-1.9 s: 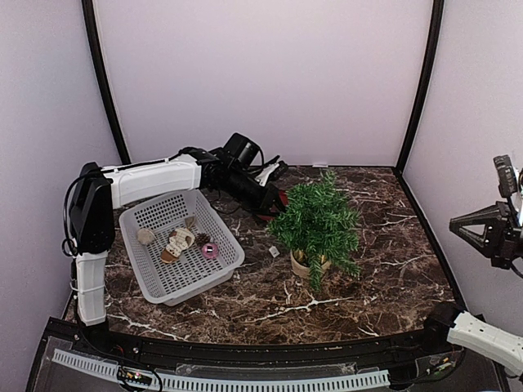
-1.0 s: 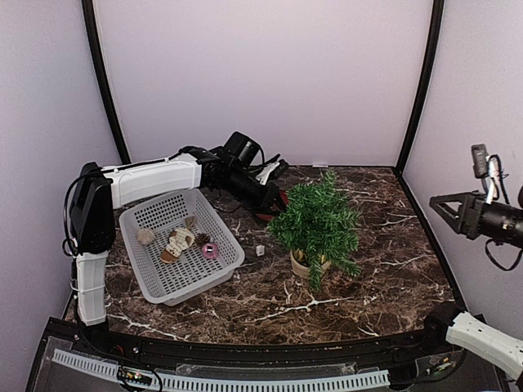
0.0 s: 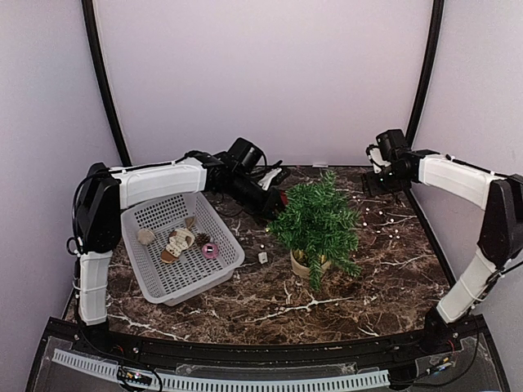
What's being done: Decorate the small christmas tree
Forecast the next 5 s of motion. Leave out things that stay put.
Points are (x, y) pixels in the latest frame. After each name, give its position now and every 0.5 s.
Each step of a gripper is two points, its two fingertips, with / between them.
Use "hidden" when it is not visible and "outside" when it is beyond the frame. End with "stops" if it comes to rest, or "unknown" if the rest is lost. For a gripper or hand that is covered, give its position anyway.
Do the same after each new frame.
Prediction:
string of fairy lights: (328, 220) (328, 219) (328, 217) (328, 217) (328, 217) (333, 216) (346, 213) (359, 215) (362, 222) (364, 224) (366, 223)
robot's left gripper: (286, 219)/(288, 219) (287, 220)/(289, 220) (287, 220)/(289, 220) (287, 220)/(289, 221) (287, 220)/(289, 220) (286, 222)/(288, 222) (285, 222)/(288, 222) (283, 223)/(289, 223) (281, 223)/(290, 223) (282, 212)/(292, 212) (271, 198)/(284, 198)
robot's right gripper: (365, 190)/(385, 185) (356, 205)/(373, 198) (354, 200)/(366, 194) (352, 200)/(360, 195) (354, 199)/(359, 196) (362, 194)/(363, 194) (378, 174)/(378, 174) (410, 157)/(411, 157) (424, 178)/(424, 178) (432, 189)/(432, 189) (444, 197)/(444, 196)

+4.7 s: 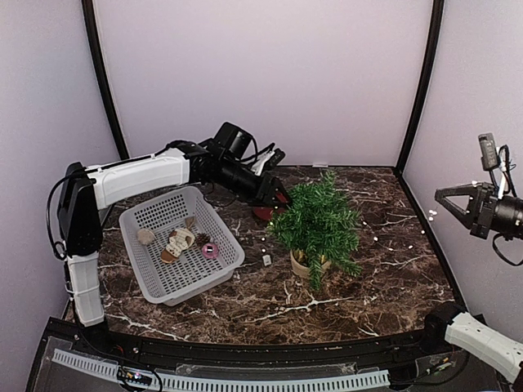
string of fairy lights: (364, 224) (367, 223) (370, 222) (372, 220) stops
robot's left gripper: (280, 206)/(291, 205) (262, 182)/(274, 184) (326, 214)/(331, 231) (367, 209)/(369, 228) (384, 225)/(385, 246) (400, 211)/(403, 231) (408, 209)/(411, 222) (407, 227)/(408, 235) (400, 218)/(403, 231) (408, 197)/(412, 212) (415, 204)/(417, 217)
robot's right gripper: (435, 194)/(436, 193) (447, 202)/(447, 201) (457, 205)/(456, 205) (461, 204)/(461, 203) (464, 202)/(464, 201) (466, 200)/(466, 200) (468, 200)/(467, 199) (466, 200)/(465, 200) (467, 201)/(466, 200) (465, 199)/(465, 198) (465, 196)/(464, 196)

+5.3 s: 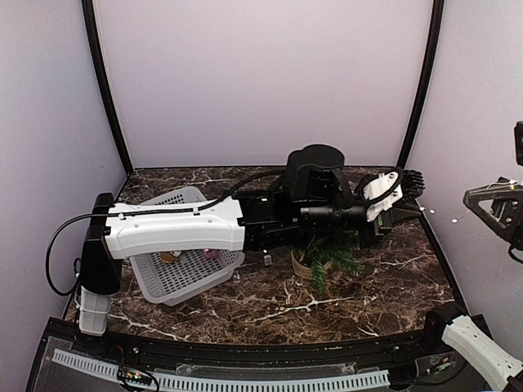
string of fairy lights: (374, 217) (368, 214) (357, 211) (338, 208) (317, 209) (310, 209) (310, 212) (311, 215) (311, 218) stops
robot's left gripper: (417, 211)/(418, 217) (400, 239)/(400, 240) (362, 229)/(363, 230) (339, 220)/(339, 221) (308, 215)/(308, 215) (292, 215)/(293, 215) (288, 212)/(288, 213) (292, 220)/(292, 220) (292, 223)/(292, 223) (292, 227)/(293, 227) (292, 227)/(293, 227)
robot's right gripper: (466, 195)/(465, 194) (454, 189)/(453, 188) (431, 166)/(431, 165) (402, 150)/(402, 150) (329, 153)/(329, 153) (305, 138)/(306, 138) (299, 149)/(299, 149) (303, 154)/(304, 154) (311, 164)/(311, 164) (323, 160)/(323, 160) (325, 167)/(325, 167)

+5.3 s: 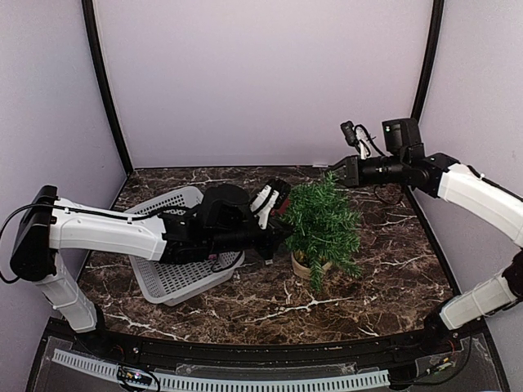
string of fairy lights: (314, 220) (314, 221) (314, 222) (315, 223) (313, 223) (309, 224) (303, 228) (304, 235) stops
robot's left gripper: (293, 229)/(293, 229) (293, 232)/(294, 232) (297, 233)/(299, 235) (293, 225)/(299, 230) (280, 213)/(290, 221) (257, 197)/(270, 201) (204, 189)/(223, 186) (205, 204)/(217, 202) (240, 247)/(247, 253) (266, 293)/(269, 305) (273, 293)/(274, 298)
robot's right gripper: (326, 174)/(326, 174) (326, 187)/(326, 187) (330, 191)/(330, 191) (330, 198)/(330, 198) (331, 201)/(331, 201) (334, 195)/(341, 195) (346, 183)/(363, 183) (354, 179)/(367, 178) (344, 204)/(353, 196) (325, 216)/(332, 206) (323, 220)/(329, 210)

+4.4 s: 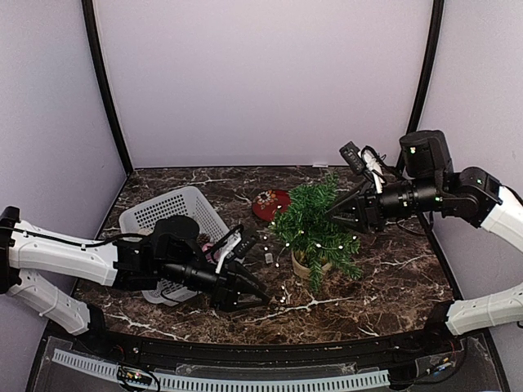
string of fairy lights: (306, 238) (305, 238) (304, 238) (304, 238) (304, 238) (305, 235) (307, 228) (308, 225) (311, 220) (314, 215) (315, 216)
robot's left gripper: (265, 288)/(268, 300) (271, 293)/(273, 302) (275, 283)/(277, 288) (262, 274)/(267, 284) (275, 300)/(276, 305) (293, 273)/(293, 274) (300, 232)/(300, 232) (301, 223)/(301, 223) (298, 222)/(303, 224) (280, 229)/(291, 236) (270, 218)/(289, 227)
robot's right gripper: (326, 217)/(334, 207) (323, 220)/(329, 210) (325, 217)/(332, 207) (326, 217)/(332, 207) (330, 215)/(336, 205) (326, 230)/(330, 223) (302, 253)/(310, 242) (297, 248)/(298, 246) (305, 218)/(306, 217) (325, 171)/(326, 170) (339, 165)/(339, 165)

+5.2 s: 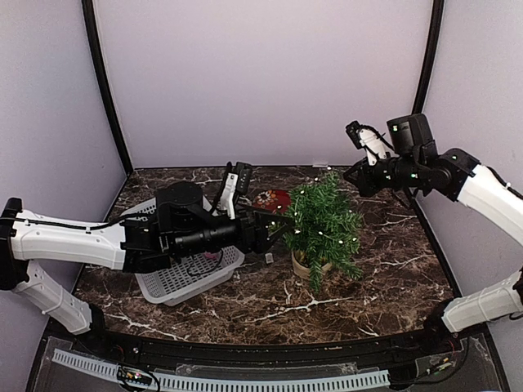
robot's left gripper: (271, 213)/(291, 221) (263, 205)/(285, 211) (261, 207)/(283, 210) (260, 206)/(281, 207) (266, 214)/(286, 216) (265, 214)/(285, 216) (265, 214)/(285, 216) (251, 205)/(278, 207) (160, 197)/(187, 186) (169, 229)/(196, 224) (187, 228)/(205, 225)
robot's right gripper: (344, 176)/(345, 176) (338, 196)/(339, 196) (335, 211)/(336, 211) (334, 221)/(334, 220) (335, 225)/(336, 225) (336, 224)/(338, 223) (336, 211)/(347, 206) (341, 203)/(364, 193) (353, 188)/(381, 179) (355, 164)/(379, 159) (346, 153)/(366, 150)

